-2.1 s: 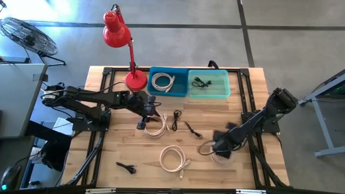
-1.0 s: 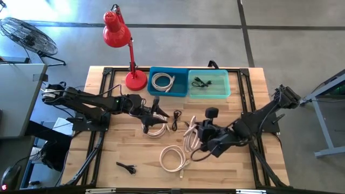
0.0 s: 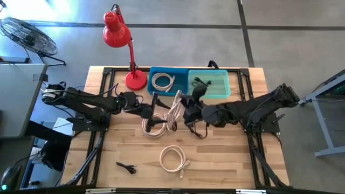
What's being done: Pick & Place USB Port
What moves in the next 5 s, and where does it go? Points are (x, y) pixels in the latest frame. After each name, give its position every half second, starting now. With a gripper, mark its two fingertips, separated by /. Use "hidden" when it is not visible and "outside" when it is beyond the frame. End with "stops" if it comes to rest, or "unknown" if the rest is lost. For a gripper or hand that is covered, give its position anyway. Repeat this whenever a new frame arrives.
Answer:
coiled white USB cable: (174, 111) (173, 106) (172, 102) (171, 101) (171, 99) stops
robot's left gripper: (173, 110)/(170, 122) (173, 108)/(171, 120) (173, 111)/(170, 123) (173, 108)/(171, 120) (172, 111)/(172, 112) (172, 110)/(172, 110) (172, 109)/(172, 109) (172, 112)/(172, 112) stops
robot's right gripper: (178, 97)/(179, 96) (173, 91)/(173, 89) (172, 87)/(172, 85) (171, 89)/(171, 87) (170, 90)/(170, 88) (172, 94)/(173, 89) (183, 91)/(186, 84) (175, 100)/(175, 93) (171, 117)/(171, 108) (169, 125)/(168, 115) (170, 138)/(167, 127)

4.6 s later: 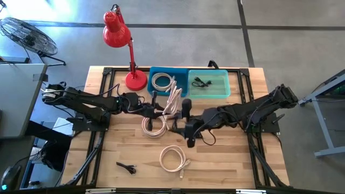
coiled white USB cable: (173, 100) (173, 98) (171, 96) (169, 95) (160, 86) (157, 79) (163, 79) (172, 83) stops
robot's left gripper: (172, 113)/(171, 113) (171, 111)/(171, 111) (170, 110)/(170, 110) (167, 109)/(167, 110) (162, 96)/(162, 97) (158, 86)/(158, 87) (160, 87)/(160, 87) (162, 82)/(162, 88) (153, 95)/(152, 102) (144, 113)/(142, 119) (169, 112)/(169, 118)
robot's right gripper: (169, 130)/(167, 120) (170, 138)/(167, 128) (167, 140)/(164, 128) (167, 140)/(164, 129) (171, 117)/(172, 109) (188, 91)/(192, 85) (190, 92)/(194, 86) (192, 94)/(195, 88) (195, 95)/(198, 89) (194, 112)/(196, 106) (202, 111)/(205, 105)

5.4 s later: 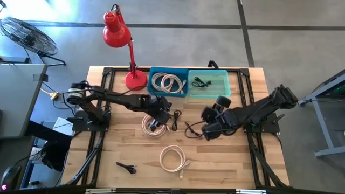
bundled black USB cable: (127, 168) (127, 168) (127, 168) (127, 168) hidden hidden (175, 140) (185, 135) (193, 118) (191, 109) (185, 109)
robot's left gripper: (171, 119)/(167, 125) (137, 130)/(133, 136) (122, 158)/(119, 163) (123, 163)/(121, 168) (127, 161)/(126, 162) (132, 145)/(132, 145) (163, 131)/(162, 131) (186, 126)/(186, 126) (194, 106)/(194, 106) (195, 97)/(195, 98) (192, 97)/(192, 98)
robot's right gripper: (208, 112)/(211, 107) (207, 112)/(209, 107) (204, 110)/(207, 105) (190, 123)/(191, 117) (187, 129)/(188, 123) (189, 133)/(190, 127) (192, 132)/(193, 126) (197, 136)/(200, 130) (202, 143)/(205, 137) (200, 150)/(203, 143) (201, 146)/(204, 140)

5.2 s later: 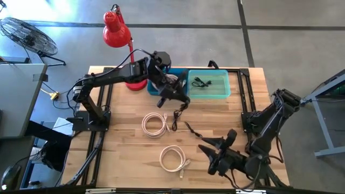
bundled black USB cable: (182, 108) (180, 110) (178, 111) (178, 111) (178, 110) (188, 107) (203, 101) (207, 80) (212, 59) (215, 45) (215, 61)
robot's left gripper: (190, 101)/(189, 102) (187, 104)/(187, 104) (187, 105)/(186, 106) (187, 105)/(186, 105) (187, 105)/(186, 106) (190, 102)/(187, 105) (189, 92)/(186, 97) (175, 110)/(172, 114) (168, 120)/(165, 124) (168, 124)/(165, 128) (167, 125)/(164, 129)
robot's right gripper: (199, 144)/(202, 138) (193, 148)/(195, 142) (190, 128)/(194, 119) (183, 116)/(188, 106) (177, 110)/(181, 101) (182, 102)/(183, 101) (200, 99)/(201, 97) (222, 58)/(224, 56) (224, 39)/(226, 38) (214, 47)/(215, 46) (210, 67)/(211, 66)

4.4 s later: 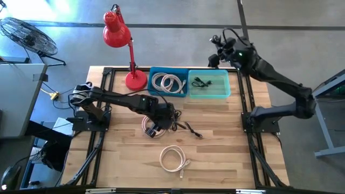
bundled black USB cable: (216, 41) (215, 57) (214, 73) (211, 81) (209, 86) (209, 86) (209, 86) hidden (209, 86) stops
robot's left gripper: (168, 124)/(165, 128) (167, 125)/(164, 129) (166, 125)/(163, 129) (166, 125)/(163, 129) (166, 124)/(163, 128) (162, 115)/(160, 119) (154, 103)/(152, 107) (145, 104)/(143, 108) (132, 118)/(130, 123) (132, 128)/(131, 133) (136, 132)/(135, 137)
robot's right gripper: (216, 44)/(217, 43) (211, 63)/(212, 63) (212, 75)/(212, 75) (210, 83)/(211, 82) (209, 84)/(214, 79) (210, 85)/(216, 80) (201, 100)/(206, 94) (197, 117)/(200, 109) (195, 135)/(196, 126) (191, 131)/(192, 122) (190, 131)/(192, 124)

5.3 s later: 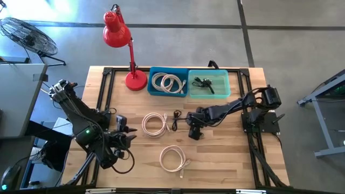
slim black USB cable: (195, 129) hidden hidden (209, 80) (209, 84) (204, 87) hidden (204, 87) stops
robot's left gripper: (137, 130)/(137, 135) (139, 127)/(138, 132) (139, 126)/(138, 131) (139, 126)/(138, 131) (139, 125)/(138, 130) (139, 126)/(138, 130) (139, 126)/(138, 131) (140, 130)/(139, 135) (141, 133)/(141, 138) (141, 136)/(139, 141) (140, 137)/(139, 142)
robot's right gripper: (191, 130)/(193, 123) (191, 123)/(191, 123) (192, 102)/(192, 102) (198, 77)/(198, 76) (206, 83)/(206, 83) (201, 82)/(204, 79) (190, 112)/(190, 107) (188, 145)/(188, 138) (185, 167)/(183, 160) (184, 166)/(183, 158) (182, 168)/(180, 160)

